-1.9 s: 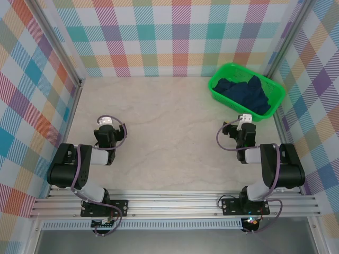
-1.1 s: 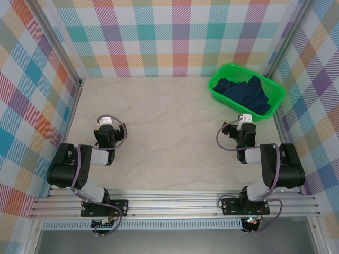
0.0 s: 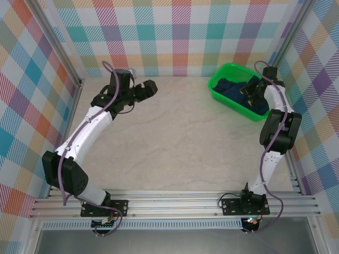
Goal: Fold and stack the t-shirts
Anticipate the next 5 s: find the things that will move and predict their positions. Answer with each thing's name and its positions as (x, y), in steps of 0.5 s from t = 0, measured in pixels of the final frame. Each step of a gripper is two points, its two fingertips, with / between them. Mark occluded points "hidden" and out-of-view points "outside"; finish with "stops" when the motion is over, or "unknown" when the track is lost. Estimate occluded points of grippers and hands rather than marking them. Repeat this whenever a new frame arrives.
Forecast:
navy blue t-shirt: (245, 95) (245, 95) (244, 93) (228, 59) (194, 102) (178, 143) (178, 143) (180, 141) (190, 131) (204, 99) (175, 126)
robot's left gripper: (140, 94)/(154, 88) (145, 99)/(159, 92) (144, 101)/(158, 94) (136, 102)/(151, 95) (107, 108)/(126, 99) (123, 123)/(139, 116) (154, 114)/(167, 111) (159, 119)/(172, 119) (153, 115)/(166, 113) (134, 99)/(147, 93) (93, 111)/(106, 100)
robot's right gripper: (243, 92)/(249, 101) (240, 93)/(244, 98) (242, 92)/(242, 92) (245, 7)/(245, 8) (188, 51)/(188, 51) (188, 131)/(196, 133) (208, 142)/(216, 147) (213, 147)/(213, 147) (230, 104)/(230, 104) (219, 22)/(219, 22) (128, 134)/(129, 134)

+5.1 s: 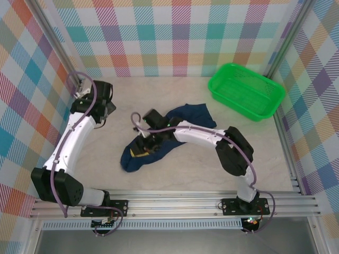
navy blue t-shirt: (167, 135) (164, 139) (164, 139) (164, 139) (157, 132) (151, 124) (162, 88) (179, 101) (169, 135) (160, 145) (163, 132)
robot's left gripper: (92, 117)/(106, 107) (134, 124)/(147, 119) (157, 121)/(168, 122) (159, 120)/(159, 121) (152, 101)/(152, 101) (148, 94)/(148, 94) (153, 39)/(153, 39) (188, 82)/(188, 82) (127, 142)/(127, 142) (120, 128)/(120, 128) (116, 115)/(116, 115)
robot's right gripper: (133, 154)/(137, 153) (188, 106)/(194, 109) (199, 125)/(205, 129) (200, 125)/(206, 129) (201, 125)/(207, 129) (200, 125)/(206, 128) (202, 117)/(207, 121) (212, 109)/(218, 114) (205, 125)/(212, 129) (198, 128)/(204, 132) (198, 116)/(199, 116)

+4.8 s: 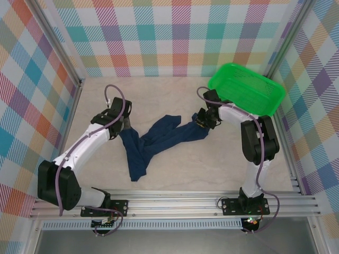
navy blue t-shirt: (158, 142) (169, 118) (163, 127) (161, 130) (162, 131) (162, 131) (162, 131) (168, 135) (169, 135) (169, 135) (164, 136)
robot's left gripper: (118, 121)/(118, 121) (111, 100)/(111, 100) (92, 120)/(95, 119) (111, 137)/(118, 133) (122, 142)/(125, 140) (120, 139)/(120, 139) (114, 134)/(114, 134) (113, 138)/(113, 138) (113, 149)/(117, 147) (116, 149)/(120, 146) (106, 145)/(107, 145)
robot's right gripper: (199, 123)/(200, 124) (201, 95)/(201, 95) (202, 137)/(202, 137) (207, 134)/(214, 138) (212, 143)/(217, 148) (215, 138)/(215, 139) (218, 121)/(219, 121) (217, 159)/(226, 165) (211, 149)/(214, 152) (203, 144)/(207, 147) (205, 137)/(210, 139)

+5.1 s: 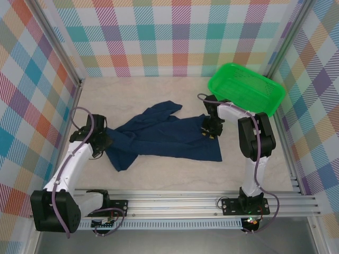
navy blue t-shirt: (163, 137) (161, 137) (172, 134) (172, 134) (172, 134) (172, 134) (172, 134) (172, 135) (168, 132) (158, 124) (149, 116)
robot's left gripper: (102, 146)/(102, 146) (93, 150)/(101, 145) (116, 160)/(122, 156) (126, 169)/(133, 166) (125, 174)/(132, 172) (130, 173)/(130, 173) (124, 166)/(124, 165) (123, 164)/(123, 164) (124, 153)/(124, 153) (109, 105)/(109, 105) (48, 68)/(48, 68)
robot's right gripper: (206, 135)/(210, 137) (206, 133)/(211, 135) (215, 125)/(222, 127) (204, 132)/(213, 136) (203, 133)/(213, 137) (204, 134)/(213, 138) (228, 139)/(236, 146) (229, 148)/(236, 155) (230, 144)/(230, 145) (226, 89)/(226, 89) (242, 65)/(242, 66)

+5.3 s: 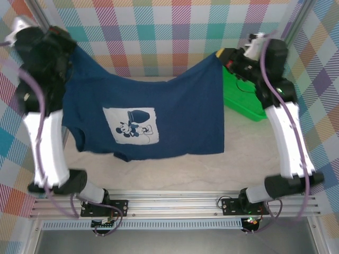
navy blue t-shirt: (143, 111) (139, 82) (130, 66) (134, 123) (140, 123) (147, 122) stops
robot's left gripper: (60, 31)/(60, 31) (70, 29)/(70, 29) (70, 69)/(70, 68) (119, 165)/(119, 165) (126, 165)/(127, 165) (142, 153)/(142, 153) (139, 159)/(139, 159) (123, 172)/(123, 172) (115, 159)/(119, 151) (113, 153)/(114, 150) (105, 132)/(106, 130)
robot's right gripper: (219, 53)/(219, 54) (200, 32)/(200, 32) (203, 58)/(203, 58) (196, 139)/(196, 139) (211, 146)/(211, 146) (219, 137)/(219, 137) (221, 134)/(222, 134) (213, 139)/(213, 139) (215, 127)/(222, 130) (201, 129)/(207, 131) (196, 130)/(202, 132)

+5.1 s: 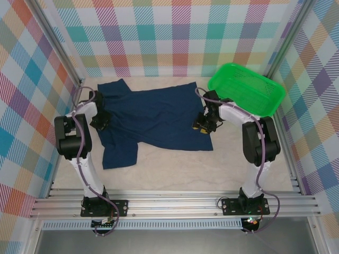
navy blue t-shirt: (148, 121) (147, 121) (147, 121) (146, 125) (147, 125) (147, 125) (147, 125) (147, 125) (147, 125) (149, 127) (149, 129)
robot's left gripper: (104, 127)/(105, 126) (103, 146)/(107, 141) (111, 164)/(113, 161) (119, 179)/(120, 177) (115, 176)/(120, 171) (114, 189)/(118, 183) (118, 184)/(118, 183) (117, 182)/(117, 182) (120, 181)/(120, 181) (121, 184)/(121, 184) (127, 163)/(127, 163)
robot's right gripper: (195, 128)/(201, 131) (197, 133)/(203, 136) (201, 141)/(206, 144) (204, 141)/(210, 143) (206, 134)/(213, 137) (204, 134)/(212, 137) (207, 141)/(214, 145) (215, 146)/(220, 149) (216, 148)/(216, 148) (220, 148)/(220, 148) (220, 143)/(220, 143)

